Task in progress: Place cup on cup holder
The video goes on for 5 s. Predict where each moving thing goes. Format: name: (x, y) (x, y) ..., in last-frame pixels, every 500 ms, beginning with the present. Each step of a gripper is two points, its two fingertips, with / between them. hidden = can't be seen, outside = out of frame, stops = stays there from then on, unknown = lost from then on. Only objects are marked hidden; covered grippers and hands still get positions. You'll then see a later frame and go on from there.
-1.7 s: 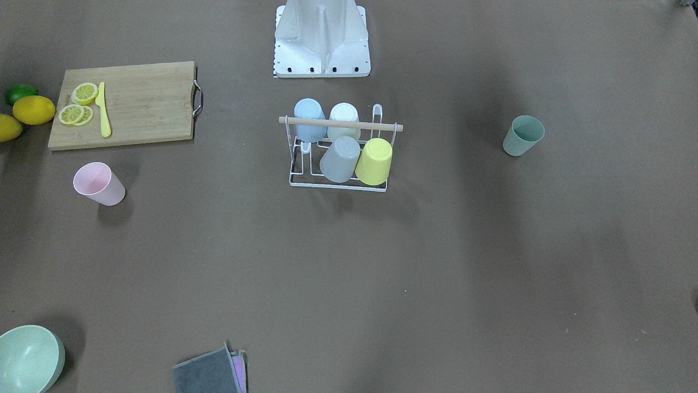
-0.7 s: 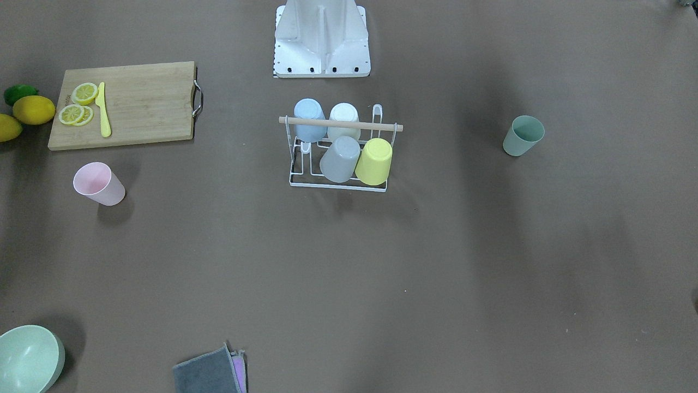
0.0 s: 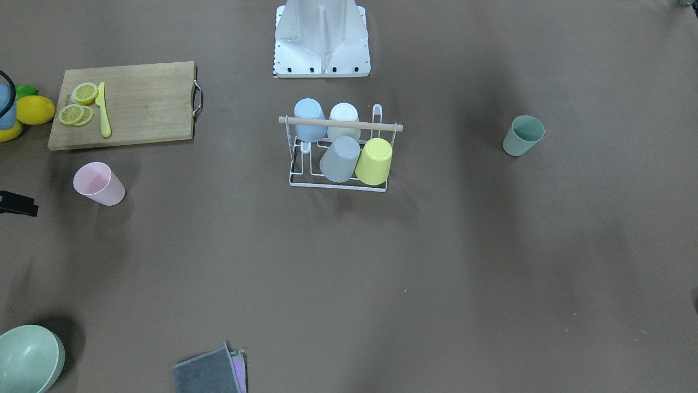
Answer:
robot's left gripper: outside outside outside outside outside outside outside outside outside/(688, 206) (655, 182)/(615, 193) (635, 168)/(595, 175)
robot's right gripper: (32, 212)/outside (70, 221)/(25, 222) (90, 219)/(46, 221) (116, 218)/(73, 221) (126, 217)/(86, 219) (124, 214)/(85, 215) (122, 209)/(83, 211) (124, 205)/(85, 207) (126, 205)/(88, 206) (127, 202)/(91, 203) (128, 199)/(93, 199)

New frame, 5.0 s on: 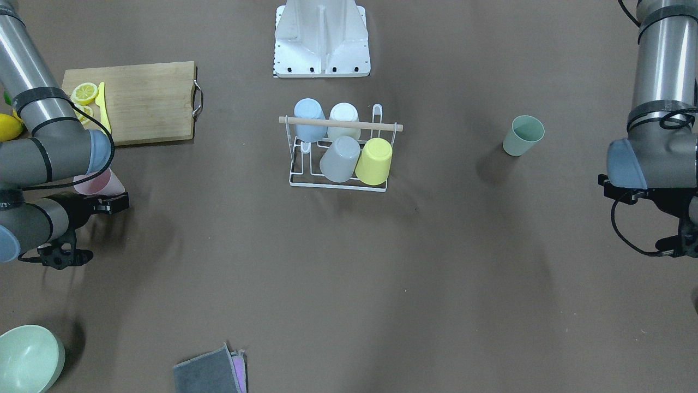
pink cup: (99, 183) (101, 183) (102, 183) (100, 191) (96, 206) (103, 211) (113, 202) (120, 192) (123, 180) (137, 172) (154, 166)
robot's left gripper: (636, 168)/(597, 176) (589, 168)/(552, 173) (563, 167)/(528, 171) (553, 160)/(517, 162) (547, 154)/(512, 156) (548, 147)/(513, 149) (548, 142)/(513, 145) (543, 141)/(509, 143) (542, 134)/(508, 136) (535, 130)/(508, 132) (536, 129)/(510, 130)
robot's right gripper: (128, 199)/(92, 199) (129, 197)/(97, 196) (129, 195)/(103, 194) (127, 200)/(100, 201) (125, 215)/(99, 224) (128, 222)/(107, 237) (135, 203)/(124, 227) (137, 171)/(140, 202) (135, 156)/(148, 188) (134, 141)/(151, 172) (136, 133)/(153, 160)

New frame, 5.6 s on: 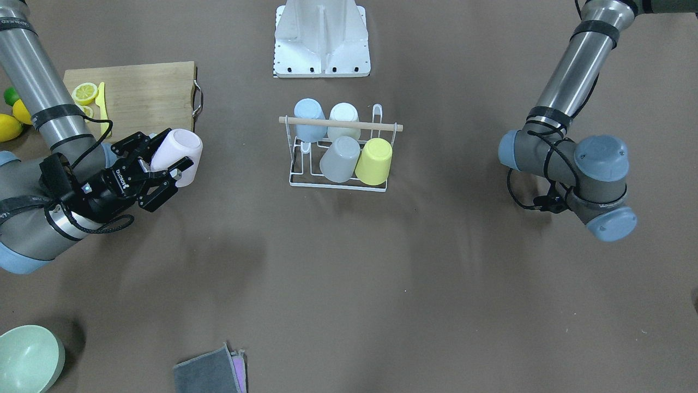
pink cup: (176, 157) (206, 152) (234, 141) (262, 129) (282, 125) (294, 123) (304, 122) (304, 122) (303, 129) (302, 150) (302, 150)
green cup: hidden hidden hidden (537, 198) (518, 208) (506, 207) (495, 204) (480, 179) (468, 153) (461, 133) (438, 121)
robot's left gripper: (544, 134)/(519, 136) (543, 148)/(520, 151) (538, 171)/(518, 171) (540, 198)/(518, 194) (524, 216)/(503, 205) (511, 216)/(491, 197) (500, 220)/(477, 197) (470, 207)/(447, 185) (467, 172)/(448, 144) (471, 160)/(453, 131) (432, 142)/(413, 115)
robot's right gripper: (175, 134)/(189, 159) (201, 131)/(217, 156) (230, 121)/(249, 144) (256, 108)/(276, 130) (275, 104)/(297, 125) (291, 107)/(310, 127) (298, 103)/(318, 122) (301, 100)/(321, 118) (297, 102)/(317, 121) (291, 103)/(315, 127) (280, 110)/(305, 139)

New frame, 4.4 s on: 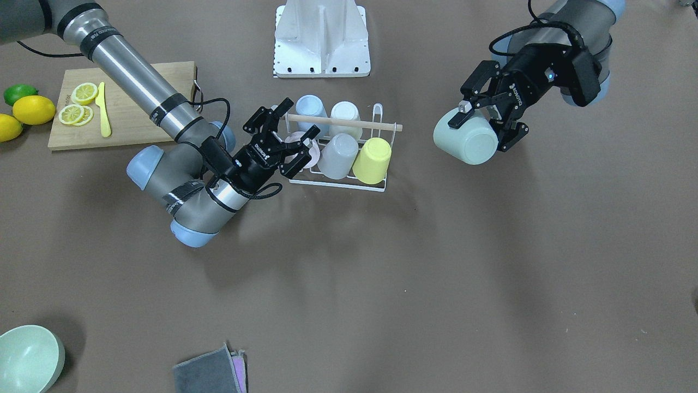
green cup: (466, 135) (443, 123) (420, 112) (405, 102) (398, 95) (390, 88) (390, 89) (390, 90) (389, 93) (389, 98) (388, 102)
robot's left gripper: (469, 160)/(451, 131) (445, 148)/(426, 121) (413, 127)/(394, 101) (413, 122)/(393, 96) (405, 115)/(384, 89) (391, 108)/(370, 83) (385, 110)/(365, 86) (392, 111)/(370, 87) (395, 115)/(373, 92) (395, 119)/(373, 97) (393, 122)/(370, 101)
robot's right gripper: (292, 102)/(316, 126) (284, 108)/(309, 135) (262, 120)/(287, 152) (241, 126)/(267, 162) (225, 131)/(256, 174) (209, 158)/(235, 201) (167, 177)/(183, 210) (143, 167)/(148, 188) (139, 150)/(131, 167) (120, 133)/(106, 145) (84, 134)/(59, 146)

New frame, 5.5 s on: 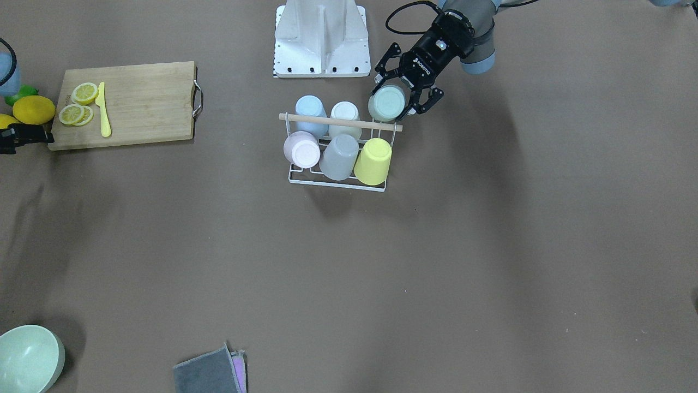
green cup: (388, 102) (384, 108) (379, 115) stops
robot's left gripper: (395, 122)/(371, 99) (399, 125)/(370, 98) (413, 129)/(381, 100) (465, 168)/(425, 144) (556, 237)/(506, 226) (636, 257)/(581, 253) outside/(645, 247) outside/(688, 205) outside outside outside
robot's right gripper: (55, 142)/(20, 153) (25, 152)/outside outside outside outside outside stops

